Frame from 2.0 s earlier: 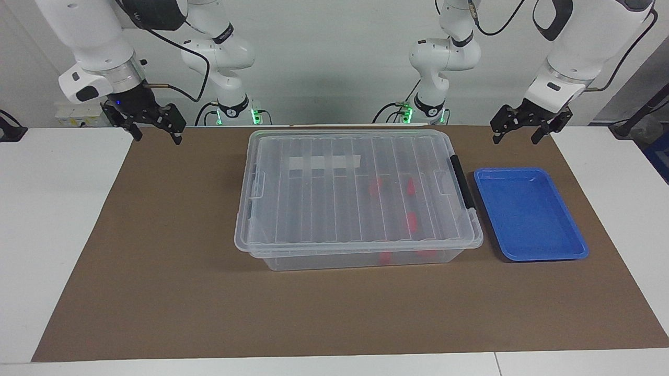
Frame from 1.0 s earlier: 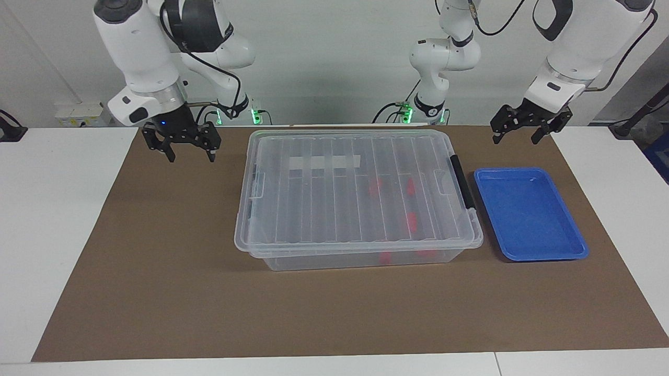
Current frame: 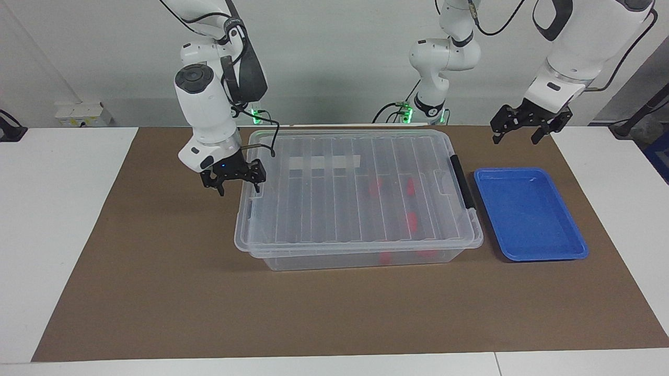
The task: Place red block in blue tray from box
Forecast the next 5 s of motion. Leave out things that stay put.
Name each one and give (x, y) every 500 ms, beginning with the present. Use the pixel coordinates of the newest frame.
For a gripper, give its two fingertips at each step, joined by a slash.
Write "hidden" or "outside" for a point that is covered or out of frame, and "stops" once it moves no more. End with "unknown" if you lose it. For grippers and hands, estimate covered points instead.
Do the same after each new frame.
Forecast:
clear plastic lid: (353, 188) (346, 188) (330, 189) (318, 189) (308, 189) (299, 189) (287, 189) (279, 188) (275, 188) stops
robot's left gripper: (499, 141)/(534, 140) (498, 141)/(534, 140) (496, 140)/(532, 140) (489, 138)/(525, 138) (458, 156)/(488, 149) (443, 170)/(471, 163) (409, 189)/(435, 183) (404, 200)/(430, 194) (398, 213)/(423, 207) (397, 221)/(423, 215) (398, 221)/(425, 217)
robot's right gripper: (223, 194)/(256, 191) (207, 197)/(240, 194) (192, 197)/(225, 196) (180, 195)/(214, 195) (170, 192)/(203, 193) (158, 190)/(191, 192) (151, 188)/(184, 191) (144, 187)/(177, 190) (139, 184)/(173, 187) (133, 182)/(167, 185) (133, 181)/(167, 184)

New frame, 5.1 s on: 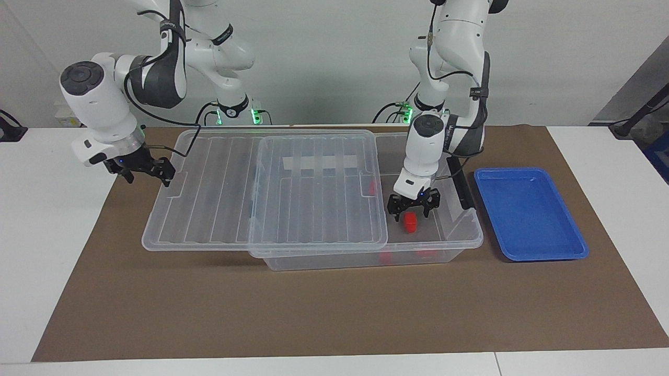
red block: (410, 222) (410, 222) (410, 222) (412, 222) (421, 211) (435, 194) (476, 180) (523, 171) (549, 172) (550, 179) (542, 192)
robot's left gripper: (398, 221)/(425, 217) (398, 219)/(422, 216) (403, 220)/(415, 219) (404, 220)/(414, 219) (414, 209)/(424, 208) (426, 190)/(438, 189) (476, 171)/(488, 171) (521, 164)/(533, 165) (545, 168)/(557, 168) (538, 178)/(549, 176) (528, 194)/(538, 192)
robot's right gripper: (133, 181)/(167, 184) (127, 169)/(162, 173) (117, 147)/(155, 152) (118, 134)/(156, 138) (120, 132)/(158, 136) (127, 132)/(165, 135) (132, 132)/(169, 134) (136, 132)/(173, 134) (136, 132)/(173, 134) (111, 151)/(146, 152) (127, 190)/(129, 190)

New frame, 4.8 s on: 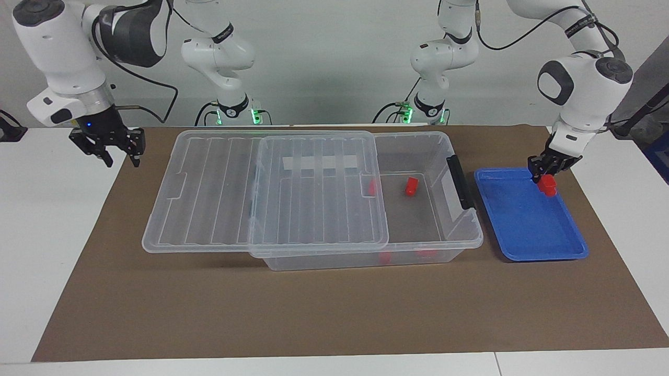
clear plastic lid: (272, 189) (272, 189) (272, 189) (284, 189) (306, 189) (328, 189) (342, 189) (347, 188) (351, 188) stops
red block: (547, 185) (535, 201) (522, 208) (518, 209) stops
robot's left gripper: (532, 188)/(542, 186) (524, 199)/(533, 197) (514, 206)/(523, 205) (510, 205)/(519, 204) (508, 204)/(518, 203) (505, 202)/(515, 201) (505, 201)/(515, 200) (506, 202)/(516, 201) (507, 204)/(516, 203) (506, 205)/(516, 204) (500, 204)/(525, 201)
robot's right gripper: (116, 176)/(132, 175) (133, 203)/(133, 203) (145, 205)/(145, 205) (164, 207)/(165, 207) (190, 207)/(190, 207) (211, 205)/(212, 205) (229, 203)/(230, 203) (232, 202)/(232, 202) (234, 202)/(235, 202) stops

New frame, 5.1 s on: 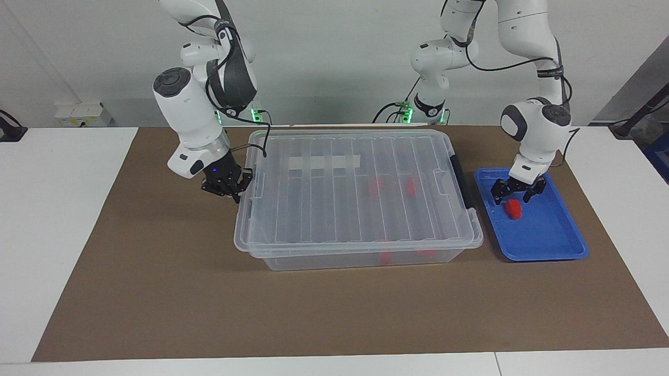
robot's left gripper: (500, 204)/(527, 201) (515, 194)/(544, 191) (520, 177)/(552, 176) (518, 153)/(552, 153) (507, 145)/(540, 142) (488, 146)/(520, 144) (491, 139)/(523, 137) (492, 137)/(526, 135) (471, 134)/(506, 134) (467, 146)/(501, 144) (472, 147)/(505, 145)
robot's right gripper: (238, 201)/(238, 201) (193, 186)/(200, 186) (134, 147)/(169, 148) (130, 134)/(166, 137) (135, 134)/(172, 137) stops

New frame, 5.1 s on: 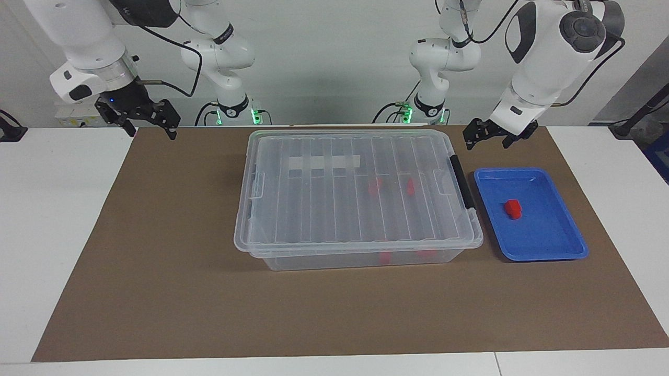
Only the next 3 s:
robot's left gripper: (472, 147)/(505, 145) (490, 152)/(524, 152) (501, 158)/(538, 158) (500, 158)/(537, 158) (502, 141)/(538, 141) (510, 134)/(546, 134) (506, 136)/(543, 136)

